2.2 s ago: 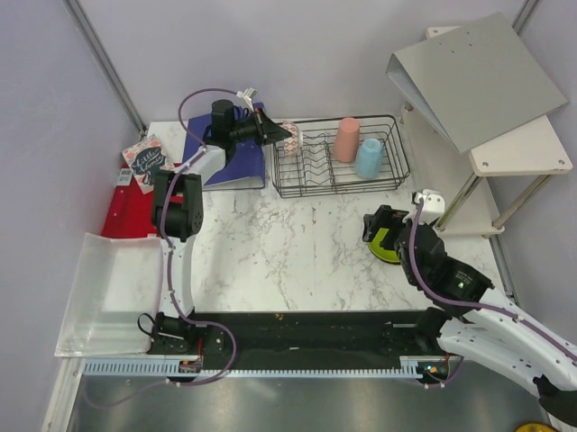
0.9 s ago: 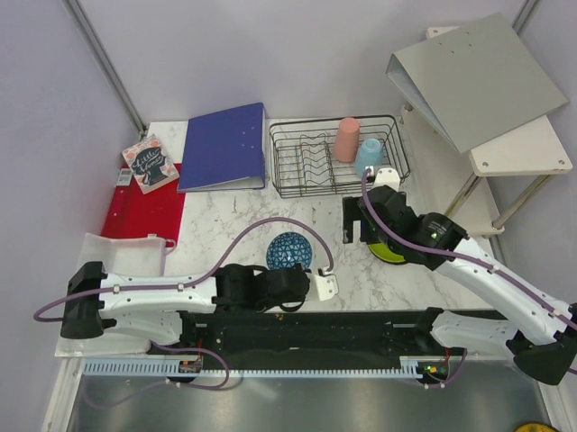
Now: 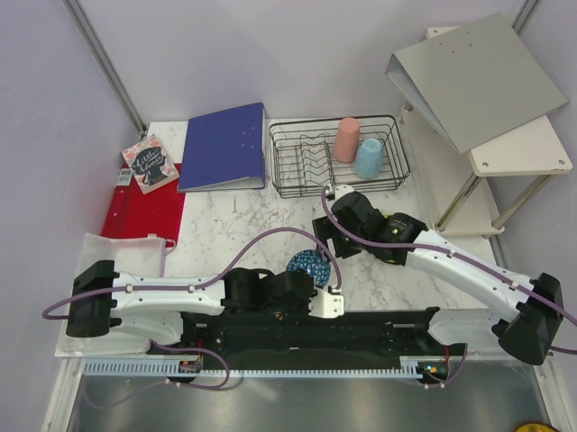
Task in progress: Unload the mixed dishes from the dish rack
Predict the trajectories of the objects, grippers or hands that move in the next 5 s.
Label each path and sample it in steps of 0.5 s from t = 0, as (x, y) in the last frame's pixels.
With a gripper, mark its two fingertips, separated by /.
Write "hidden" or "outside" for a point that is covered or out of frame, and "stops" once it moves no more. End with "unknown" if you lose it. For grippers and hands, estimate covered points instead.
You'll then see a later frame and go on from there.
blue patterned bowl: (308, 270) (310, 272) (312, 272) (318, 252) (324, 232) (322, 218) (325, 219) stops
robot's left gripper: (309, 294)/(309, 294) (309, 295)/(309, 295) (311, 294)/(311, 295) (292, 239)/(311, 268) (257, 241)/(286, 245) (259, 252)/(286, 251) (260, 252)/(286, 252) (261, 252)/(287, 251) (261, 256)/(286, 256) (257, 264)/(282, 265) (258, 268)/(283, 269)
robot's right gripper: (319, 253)/(344, 244) (324, 262)/(338, 255) (328, 261)/(328, 261) (343, 231)/(343, 231) (349, 223)/(349, 223) (340, 217)/(340, 217) (337, 224)/(355, 226) (349, 174)/(372, 178) (358, 153)/(386, 159) (355, 149)/(383, 154) (359, 152)/(385, 157)

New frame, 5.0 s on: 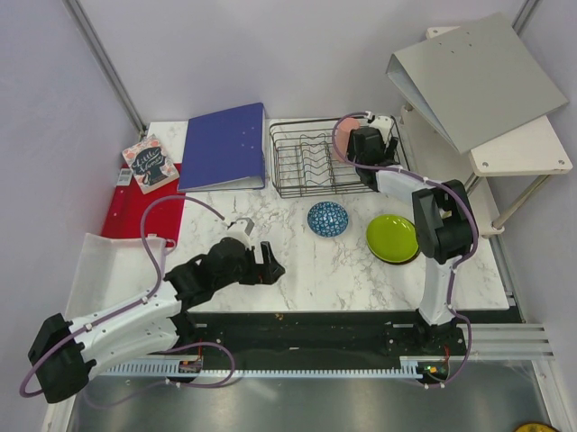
light blue mug: hidden hidden (369, 158) (358, 159) (338, 171) (324, 181) (318, 189) (313, 196) (297, 204) (274, 221) (283, 216)
robot's left gripper: (258, 268)/(283, 269) (259, 269)/(284, 270) (261, 267)/(286, 268) (261, 255)/(286, 255) (264, 229)/(284, 229) (289, 202)/(307, 206) (301, 199)/(318, 203) (313, 200)/(313, 200) (295, 200)/(296, 201) (279, 216)/(280, 216) (292, 217)/(294, 217)
robot's right gripper: (359, 152)/(385, 157) (361, 154)/(386, 159) (364, 147)/(389, 154) (355, 148)/(378, 159) (339, 153)/(345, 165) (328, 173)/(327, 183) (318, 191)/(318, 195) (316, 195)/(314, 200) (323, 178)/(342, 181) (354, 190)/(383, 195) (358, 196)/(387, 201)

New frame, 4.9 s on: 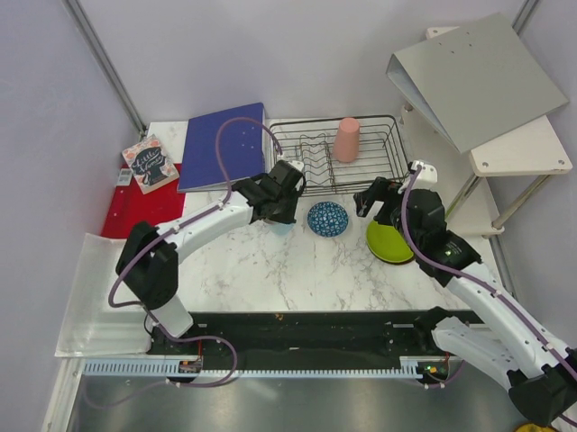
pink cup: (347, 139) (347, 139) (347, 139) (347, 139) hidden hidden (347, 139) (350, 142) (349, 139) (330, 162) (310, 192)
robot's left gripper: (289, 218)/(291, 218) (296, 214)/(298, 214) (290, 210)/(306, 214) (271, 184)/(298, 190) (244, 217)/(269, 222) (242, 220)/(268, 226) (245, 220)/(271, 226) (247, 222)/(273, 228) (247, 222)/(271, 228) (241, 218)/(268, 221) (269, 220)/(285, 226)
robot's right gripper: (358, 195)/(387, 200) (359, 198)/(388, 203) (357, 201)/(387, 205) (358, 195)/(388, 201) (327, 132)/(358, 134) (334, 129)/(362, 130) (341, 131)/(368, 132) (344, 137)/(367, 139) (343, 133)/(368, 136) (324, 150)/(339, 155) (306, 186)/(307, 190)

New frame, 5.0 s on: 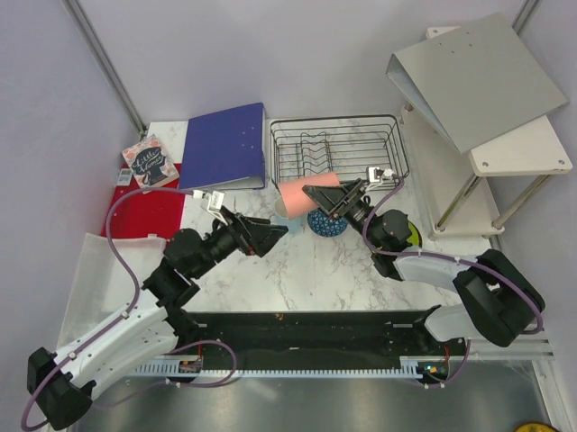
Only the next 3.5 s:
pink cup: (308, 194) (293, 205) (287, 208) (253, 176) (256, 182) (249, 197) (252, 209) (254, 217)
robot's left gripper: (270, 220)/(286, 226) (273, 215)/(285, 222) (280, 220)/(280, 220) (256, 193)/(256, 193) (257, 191)/(257, 191) (263, 209)/(263, 209) (263, 223)/(263, 223) (252, 218)/(273, 229)
robot's right gripper: (304, 188)/(305, 191) (284, 205)/(286, 209) (281, 203)/(285, 205) (321, 173)/(348, 176) (345, 192)/(376, 193) (357, 197)/(388, 199) (353, 201)/(385, 202) (351, 204)/(383, 204)

